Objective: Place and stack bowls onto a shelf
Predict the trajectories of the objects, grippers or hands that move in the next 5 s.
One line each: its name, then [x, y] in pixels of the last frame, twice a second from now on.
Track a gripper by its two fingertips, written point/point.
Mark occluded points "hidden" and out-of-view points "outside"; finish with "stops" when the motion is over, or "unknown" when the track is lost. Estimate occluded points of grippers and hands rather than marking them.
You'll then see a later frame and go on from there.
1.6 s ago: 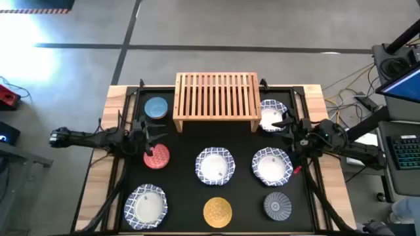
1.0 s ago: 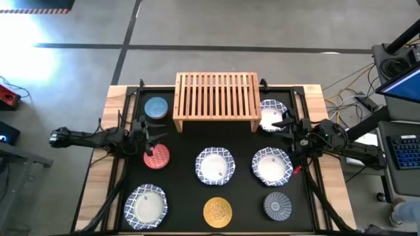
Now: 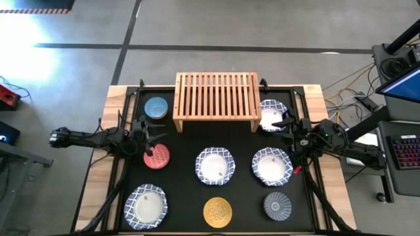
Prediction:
right gripper: [274, 134]/[272, 125] [274, 134]/[272, 125] [274, 134]/[272, 125] [274, 134]/[272, 125] [274, 134]/[272, 125] [274, 134]/[272, 125] [274, 134]/[272, 125] [274, 134]/[272, 125] [274, 133]/[272, 125] [273, 127]/[272, 119] [273, 119]/[273, 113]

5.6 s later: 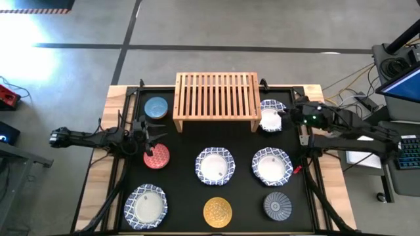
right gripper: [278, 114]/[283, 109] [276, 116]/[281, 111] [273, 117]/[278, 112] [272, 112]/[277, 107] [271, 110]/[275, 105] [270, 109]/[274, 104] [269, 109]/[274, 105] [268, 118]/[273, 111] [265, 128]/[269, 120] [262, 129]/[267, 123] [261, 129]/[267, 123]

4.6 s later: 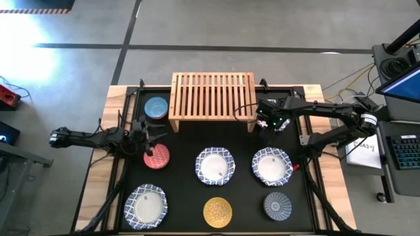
blue-rimmed white bowl: [272, 115] [272, 115] [272, 115] [271, 115] [271, 116] [277, 119] [278, 113] [272, 90] [257, 79] [243, 86] [237, 91]
right gripper: [261, 129]/[267, 123] [261, 128]/[266, 123] [264, 127]/[267, 123] [265, 126]/[267, 123] [265, 127]/[267, 124] [267, 127]/[269, 124] [267, 120]/[269, 118] [263, 100]/[265, 97] [254, 92]/[256, 89] [245, 99]/[247, 97] [244, 105]/[245, 101]

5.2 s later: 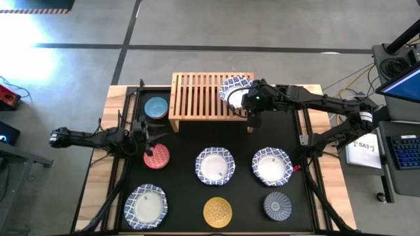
left gripper: [167, 134]/[165, 125] [167, 134]/[165, 125] [167, 134]/[165, 125] [165, 129]/[163, 121] [163, 126]/[161, 119] [163, 126]/[161, 119] [171, 133]/[170, 125] [182, 144]/[182, 136] [193, 156]/[194, 149] [201, 164]/[205, 157] [200, 166]/[207, 160]
right gripper: [245, 107]/[245, 102] [246, 109]/[243, 101] [242, 103]/[246, 95] [240, 100]/[247, 93] [241, 101]/[248, 94] [241, 102]/[248, 94] [243, 103]/[249, 96] [246, 107]/[251, 98] [247, 108]/[252, 99] [251, 110]/[255, 101] [251, 110]/[255, 101]

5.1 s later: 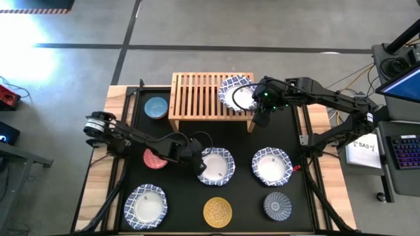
blue-rimmed white bowl: [215, 167] [215, 170] [217, 167] [222, 144] [227, 130] [230, 125] [232, 122] [233, 119] [236, 112] [242, 90] [241, 87]
left gripper: [200, 167]/[207, 161] [202, 167]/[205, 165] [205, 164]/[207, 162] [210, 144]/[212, 142] [212, 131]/[214, 129] [215, 127]/[217, 125] [216, 125]/[219, 122] [216, 124]/[221, 118] [217, 124]/[222, 116] [214, 125]/[219, 115] [212, 125]/[217, 115]
right gripper: [251, 110]/[255, 101] [251, 110]/[255, 101] [251, 112]/[255, 102] [249, 117]/[251, 106] [244, 121]/[248, 111] [240, 121]/[245, 114] [242, 118]/[246, 113] [244, 116]/[247, 112] [247, 109]/[249, 107] [252, 89]/[254, 87] [251, 86]/[253, 84]

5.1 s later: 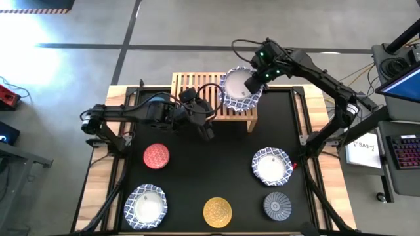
blue-rimmed white bowl: [241, 87] [240, 89] [240, 90] [239, 84] [239, 75] [235, 83] [236, 84] [237, 85] [237, 87] stops
right gripper: [250, 86]/[252, 84] [251, 86]/[253, 84] [251, 85]/[253, 83] [251, 80]/[253, 78] [252, 73]/[254, 71] [250, 79]/[252, 77] [250, 80]/[252, 78] [251, 82]/[253, 80] [251, 86]/[256, 86] [251, 93]/[258, 95] [250, 109]/[258, 111]

